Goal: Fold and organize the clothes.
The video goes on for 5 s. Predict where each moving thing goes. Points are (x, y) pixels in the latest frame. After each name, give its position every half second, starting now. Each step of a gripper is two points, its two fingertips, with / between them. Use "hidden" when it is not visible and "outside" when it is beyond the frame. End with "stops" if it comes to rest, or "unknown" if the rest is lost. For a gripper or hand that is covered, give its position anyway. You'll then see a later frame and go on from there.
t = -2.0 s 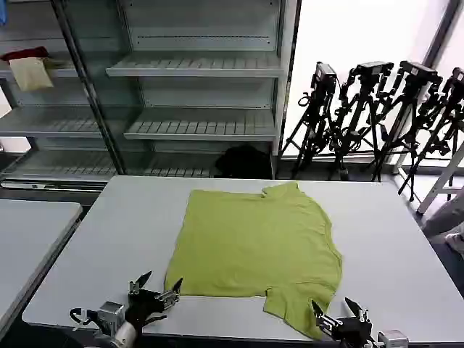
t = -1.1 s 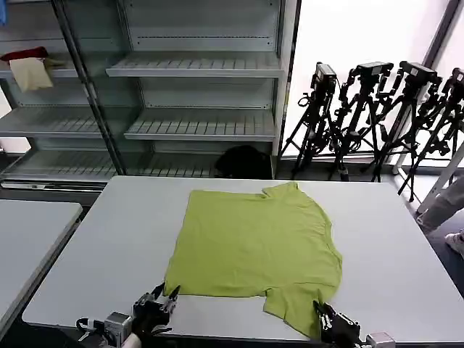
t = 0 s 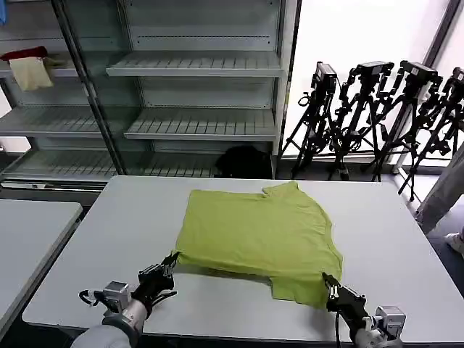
robot's left gripper: (178, 252)/(178, 252) (183, 240)/(183, 240) (182, 239)/(182, 239) (184, 240)/(184, 240) (187, 240)/(187, 240) (186, 236)/(186, 236) (186, 237)/(186, 237) (187, 237)/(187, 237) stops
robot's right gripper: (326, 257)/(326, 257) (325, 238)/(325, 238) (310, 250)/(335, 248) (318, 259)/(318, 259) (320, 259)/(320, 259) (329, 249)/(329, 249) (320, 251)/(346, 251) (314, 249)/(338, 249) (315, 249)/(324, 249) (319, 247)/(319, 247) (325, 239)/(325, 239)

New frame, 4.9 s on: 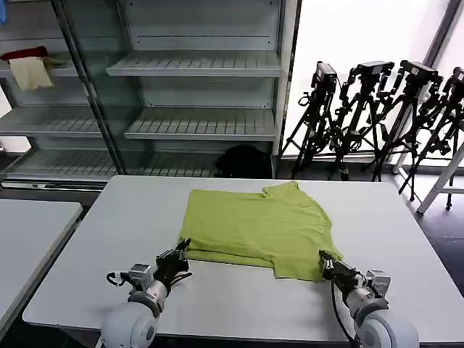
green T-shirt: (261, 231) (261, 227) (260, 227) (261, 228) (261, 228) (261, 228) (261, 228) (262, 228) (255, 233) (238, 246) (230, 257)
robot's left gripper: (189, 239)/(189, 239) (189, 235)/(189, 235) (176, 235)/(200, 236) (170, 243)/(195, 245) (169, 248)/(195, 250) (171, 250)/(197, 252) (184, 254)/(185, 254) (187, 254)/(187, 254) (174, 256)/(174, 256) (149, 276)/(149, 276) (123, 290)/(153, 292)
robot's right gripper: (323, 242)/(323, 242) (316, 232)/(340, 234) (319, 229)/(344, 230) (320, 248)/(345, 248) (325, 257)/(342, 256) (331, 259)/(338, 259) (335, 260)/(335, 260) (334, 260)/(334, 260) (328, 269)/(328, 269) (319, 282)/(319, 282) (301, 290)/(330, 287)

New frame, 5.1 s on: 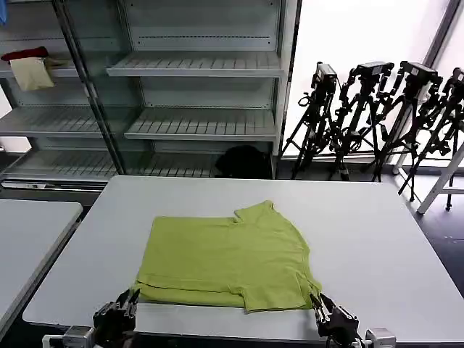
green T-shirt: (228, 260) (227, 260) (227, 260) (227, 260) (227, 260) (226, 259) (225, 258) (223, 260) (223, 267) (224, 272) (226, 273)
robot's left gripper: (120, 287)/(150, 289) (120, 246)/(149, 248) (137, 211)/(161, 214) (144, 213)/(165, 216) (152, 217)/(161, 218) (160, 221)/(160, 221) (160, 219)/(160, 219) (154, 214)/(154, 214) (151, 237)/(151, 237) (149, 251)/(149, 251) (135, 250)/(159, 254)
robot's right gripper: (303, 284)/(332, 281) (287, 231)/(313, 226) (267, 203)/(289, 200) (258, 201)/(279, 198) (264, 202)/(264, 202) (266, 203)/(266, 203) (269, 199)/(269, 199) (275, 210)/(275, 210) (278, 236)/(278, 236) (280, 250)/(280, 250) (279, 253)/(304, 247)

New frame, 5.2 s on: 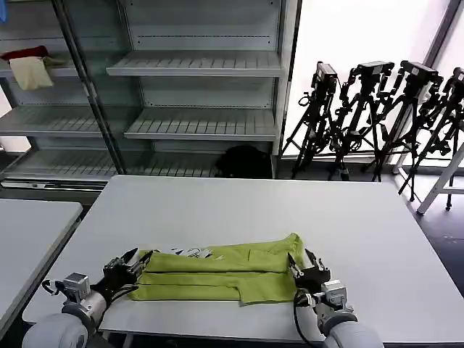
green T-shirt: (226, 273) (226, 273) (226, 273) (226, 273) (203, 270) (171, 267) (181, 267) (194, 269) (197, 268) stops
robot's left gripper: (133, 248)/(157, 251) (128, 259)/(154, 259) (144, 268)/(145, 268) (153, 271)/(153, 271) (134, 255)/(134, 255) (89, 230)/(89, 230) (184, 237)/(184, 237) (220, 254)/(223, 255) (223, 254)/(250, 262) (225, 252)/(252, 258) (173, 246)/(199, 249)
robot's right gripper: (288, 249)/(314, 242) (312, 215)/(339, 214) (324, 200)/(351, 202) (330, 195)/(356, 198) (333, 197)/(359, 199) (333, 201)/(359, 204) (340, 206)/(366, 209) (339, 207)/(366, 210) (336, 209)/(362, 211) (333, 210)/(360, 212) (328, 209)/(355, 211)

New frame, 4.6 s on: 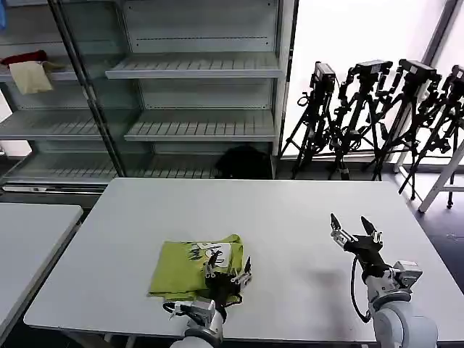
green T-shirt: (198, 269) (198, 269) (198, 269) (198, 269) (198, 269) (198, 269) (197, 268) (181, 264) (160, 259) (132, 252) (120, 247)
robot's left gripper: (226, 254)/(253, 259) (159, 244)/(186, 245) (138, 238)/(165, 240) (133, 219)/(159, 226) (138, 239)/(163, 244) (159, 257)/(171, 258) (171, 262)/(171, 262) (170, 259)/(170, 259) (106, 237)/(106, 237) (64, 199)/(64, 199) (156, 240)/(156, 240)
robot's right gripper: (333, 209)/(359, 211) (328, 209)/(354, 211) (327, 211)/(353, 212) (330, 216)/(355, 217) (329, 216)/(354, 218) (329, 216)/(354, 218) (330, 215)/(355, 216) (332, 214)/(357, 216) (330, 215)/(356, 217) (336, 220)/(361, 222) (342, 230)/(367, 233)

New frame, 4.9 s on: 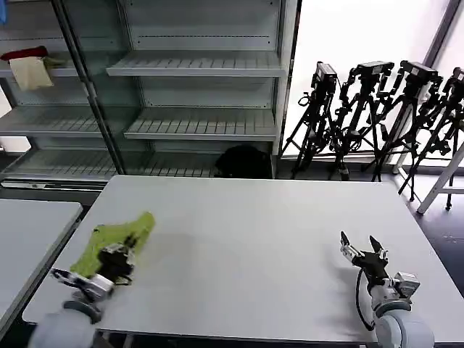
green T-shirt: (110, 247) (160, 246) (200, 246) (202, 246) (203, 246) (211, 246) (230, 244) (240, 244) (246, 244) stops
robot's left gripper: (138, 234)/(138, 234) (206, 234)/(206, 234) (231, 226)/(255, 238) (194, 207)/(219, 218) (144, 204)/(171, 212) (138, 207)/(165, 214) (135, 210)/(162, 216) (138, 214)/(164, 219) (131, 210)/(157, 214) (120, 213)/(145, 212) (109, 214)/(136, 213)
robot's right gripper: (343, 228)/(368, 232) (331, 231)/(356, 233) (302, 230)/(327, 232) (244, 229)/(264, 235) (234, 244)/(234, 244) (243, 239)/(243, 239) (263, 232)/(263, 232) (268, 230)/(291, 233) (314, 214)/(340, 214) (384, 213)/(415, 211) (391, 211)/(423, 208)

